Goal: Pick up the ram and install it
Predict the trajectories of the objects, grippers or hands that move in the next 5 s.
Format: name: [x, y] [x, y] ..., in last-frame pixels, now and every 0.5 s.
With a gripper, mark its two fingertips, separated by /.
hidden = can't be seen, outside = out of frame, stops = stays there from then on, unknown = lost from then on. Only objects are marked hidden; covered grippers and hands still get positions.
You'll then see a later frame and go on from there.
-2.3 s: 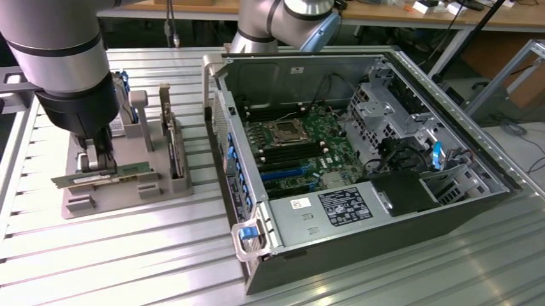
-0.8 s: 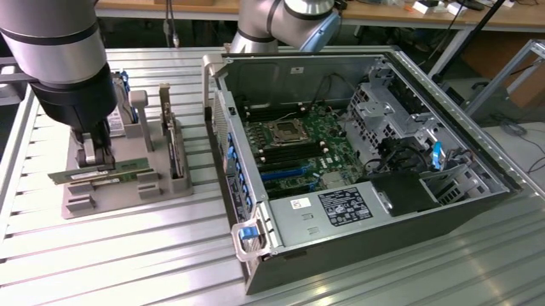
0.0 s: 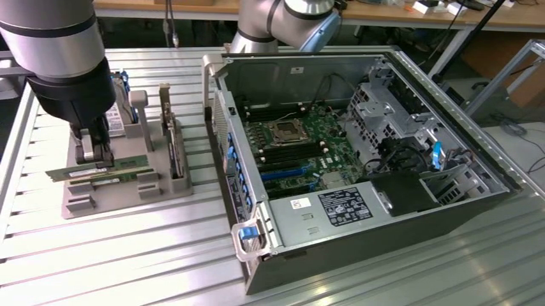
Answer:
green RAM stick: [98, 169] [97, 166] [96, 165] [96, 164] [95, 163] [95, 162] [94, 161] [93, 160] [93, 159] [92, 157] [91, 155]
gripper: [106, 164]/[106, 165] [105, 162]/[105, 163] [104, 160]/[105, 161] [104, 160]/[104, 161] [104, 159]/[104, 161] [104, 159]/[104, 160] [103, 157]/[103, 158] [102, 155]/[102, 156] [101, 153]/[101, 154] [101, 152]/[101, 153] [99, 149]/[99, 150]

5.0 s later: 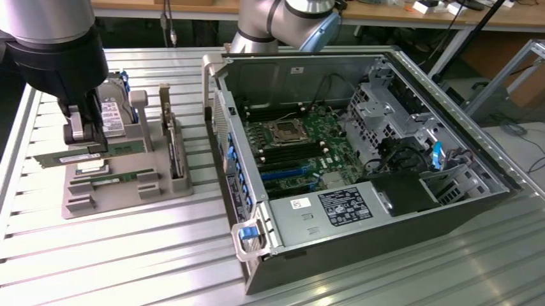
green RAM stick: [91, 155] [90, 153] [89, 151] [88, 150] [87, 148] [86, 147] [85, 145] [85, 143] [83, 142] [83, 139] [82, 137]
gripper: [99, 149]/[99, 150] [99, 148]/[99, 149] [98, 146]/[98, 147] [98, 144]/[98, 146] [97, 143]/[97, 144] [96, 141]/[96, 142] [96, 140]/[96, 141] [95, 138]/[95, 139] [94, 136]/[94, 137] stops

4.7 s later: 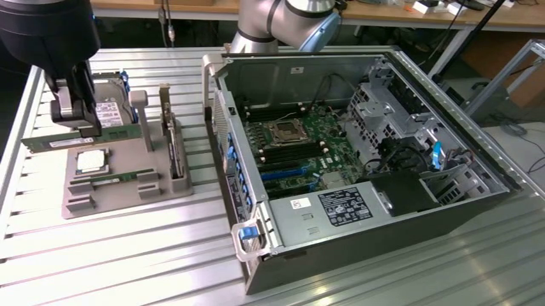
green RAM stick: [83, 139] [81, 136] [79, 133] [78, 130] [76, 126] [74, 122] [71, 119] [69, 116] [83, 114] [97, 113] [111, 111]
gripper: [93, 133]/[93, 135] [91, 130]/[91, 131] [90, 127]/[90, 128] [89, 124]/[89, 126] [87, 120]/[87, 121] [85, 117]/[85, 118] [84, 113]/[84, 114] [82, 109]/[82, 110] [94, 108]/[94, 109] [108, 107]/[108, 108] [122, 106]/[122, 107]

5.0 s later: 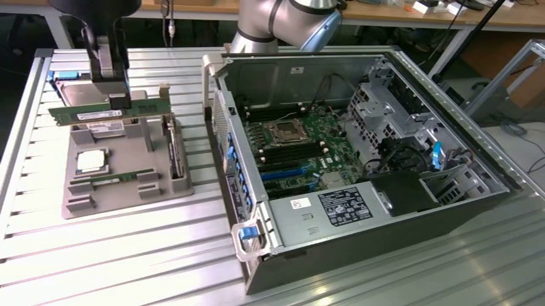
green RAM stick: [111, 111] [121, 110] [131, 110] [142, 109] [151, 108] [161, 107] [171, 107] [180, 106] [190, 105] [199, 104] [206, 104]
gripper: [122, 106]/[122, 107] [138, 104]/[138, 105] [147, 104]/[147, 105] [157, 103]/[157, 104] [165, 102]/[165, 103] [174, 102]/[174, 103] [182, 101]/[182, 102] [189, 100]/[190, 101] [197, 100]/[197, 101] [208, 99]/[208, 100] [217, 98]/[217, 99]

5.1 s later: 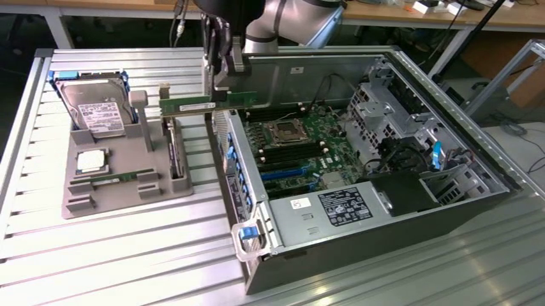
green RAM stick: [208, 104] [218, 103] [228, 103] [237, 102] [250, 101] [261, 100] [272, 99] [283, 99] [294, 98] [304, 97] [314, 97]
gripper: [218, 98]/[219, 99] [227, 97]/[228, 98] [237, 97]/[237, 98] [246, 96]/[247, 97] [258, 95]/[259, 96] [271, 94]/[271, 95] [282, 93]/[283, 94] [291, 93]/[292, 94] [301, 92]/[302, 93] [312, 91]/[313, 92] [323, 90]/[324, 91]

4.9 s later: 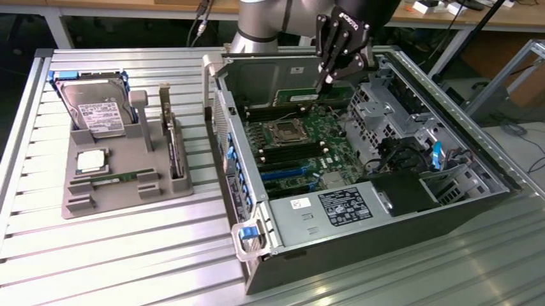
green RAM stick: [313, 97] [321, 96] [329, 95] [337, 94] [345, 94] [351, 93] [358, 91] stops
gripper: [321, 90]/[322, 91] [328, 90]/[329, 91] [340, 89]/[340, 90] [348, 89]/[349, 89] [356, 88]/[357, 89] [364, 87]/[365, 88] [371, 86]/[371, 87] stops

